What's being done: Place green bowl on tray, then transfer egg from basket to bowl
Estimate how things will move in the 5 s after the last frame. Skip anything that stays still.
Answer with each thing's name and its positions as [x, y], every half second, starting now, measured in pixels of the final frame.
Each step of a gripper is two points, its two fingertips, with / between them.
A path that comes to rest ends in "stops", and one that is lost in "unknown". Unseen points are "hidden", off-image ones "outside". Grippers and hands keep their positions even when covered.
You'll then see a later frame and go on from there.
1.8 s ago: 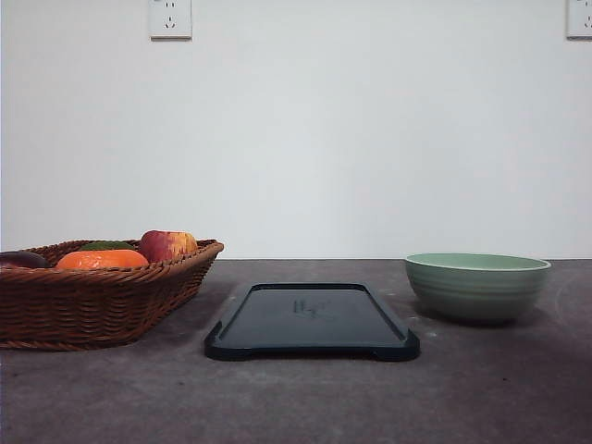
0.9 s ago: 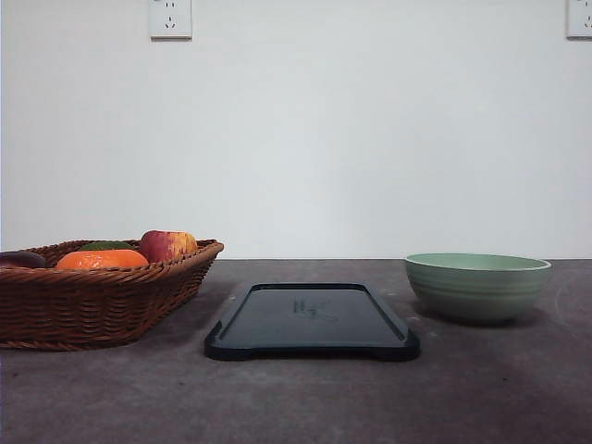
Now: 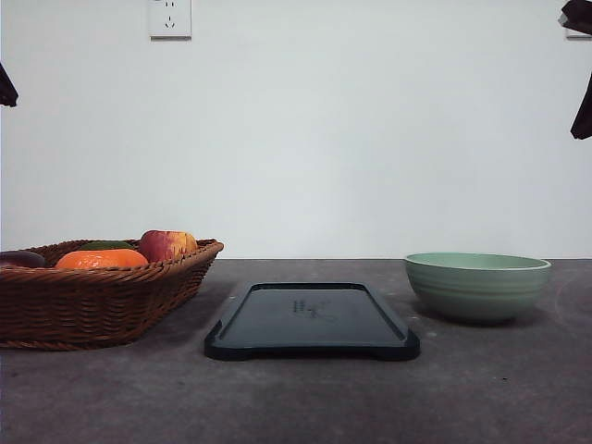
green bowl: [477, 288] [477, 288] [477, 288] [477, 288] [477, 288] [482, 285] [438, 272] [357, 254] [299, 258] [306, 273] [309, 279]
robot's left gripper: [17, 97]/[21, 95] [5, 103]/[34, 87] stops
robot's right gripper: [569, 137]/[573, 138] [546, 111]/[579, 122] [528, 123]/[559, 132] [521, 228]/[552, 235] [530, 258]/[556, 263] [546, 284]/[546, 284] [535, 239]/[535, 239] [405, 204]/[405, 204] [351, 256]/[351, 256] [354, 259]/[359, 260] [345, 222]/[360, 225]

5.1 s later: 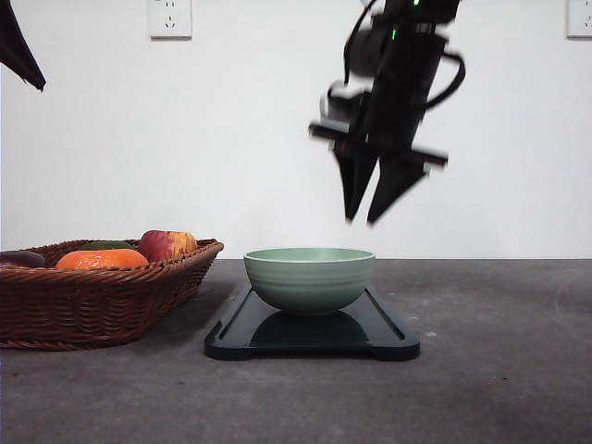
brown egg: hidden hidden hidden hidden hidden hidden hidden hidden hidden [92, 204] [176, 164]
robot's left gripper: [2, 104]/[37, 86] [1, 106]/[36, 88] outside/[30, 95] [9, 117]/[45, 97] [71, 165]/[109, 157] [94, 233]/[133, 232] [93, 272]/[132, 274] [93, 288]/[119, 289] [95, 288]/[117, 289] [93, 255]/[113, 256] [173, 135]/[190, 127]
robot's right gripper: [346, 218]/[360, 221] [370, 189]/[384, 192] [448, 197]/[465, 200] [508, 196]/[526, 199] [511, 202]/[529, 205] stops

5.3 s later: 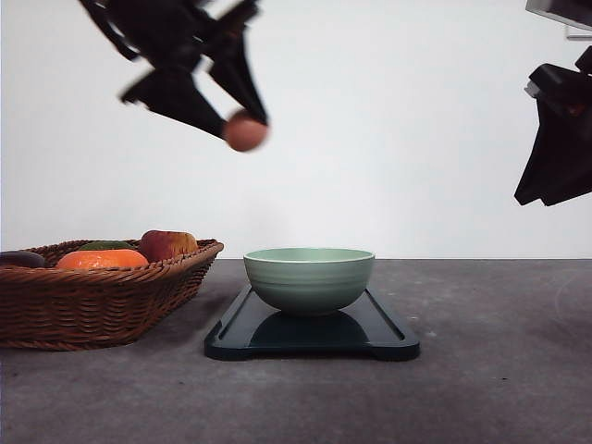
brown egg: [245, 130] [273, 196] [301, 262] hidden hidden hidden hidden hidden hidden hidden hidden
robot's left gripper: [236, 129]/[252, 119] [306, 221]/[325, 217] [307, 283]/[333, 280] [306, 284]/[340, 280] [276, 194]/[309, 186] [161, 159]/[193, 151] [16, 154]/[53, 145] outside/[19, 165] [1, 171]/[1, 171] outside outside
robot's right gripper: [515, 203]/[533, 205] [515, 203]/[534, 205] [516, 204]/[535, 207] [516, 204]/[535, 207] [516, 204]/[535, 207] [516, 204]/[535, 207] [516, 204]/[535, 207] [518, 205]/[534, 207] [521, 202]/[523, 202] stops

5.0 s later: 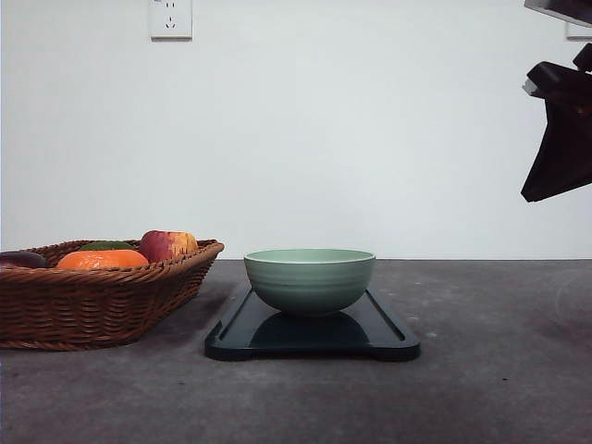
robot's right gripper: [520, 200]/[522, 200] [520, 199]/[522, 200] [527, 192]/[529, 192] outside outside stops

